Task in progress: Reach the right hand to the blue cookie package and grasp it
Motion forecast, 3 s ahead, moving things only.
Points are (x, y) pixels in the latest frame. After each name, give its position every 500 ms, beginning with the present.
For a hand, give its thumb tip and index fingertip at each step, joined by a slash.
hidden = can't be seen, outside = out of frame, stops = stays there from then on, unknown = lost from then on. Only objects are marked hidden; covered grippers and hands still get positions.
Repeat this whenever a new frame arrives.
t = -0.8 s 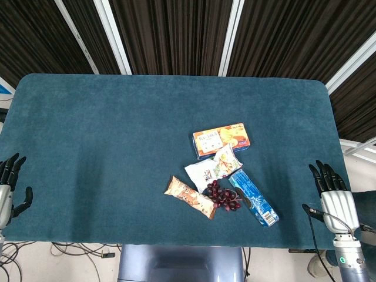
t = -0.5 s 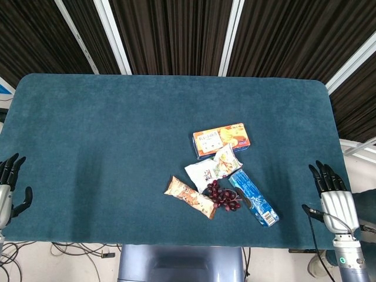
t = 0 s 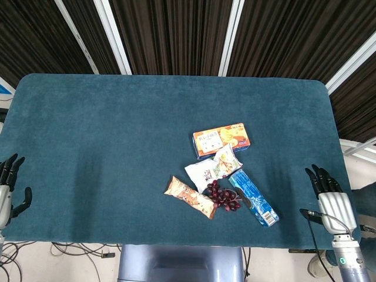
right robot hand: (300, 210)/(305, 169) (298, 207)/(301, 164) (269, 210)/(264, 166) (251, 209)/(252, 168) (249, 209)/(251, 170) (247, 209)/(249, 171) (247, 202)/(250, 173)

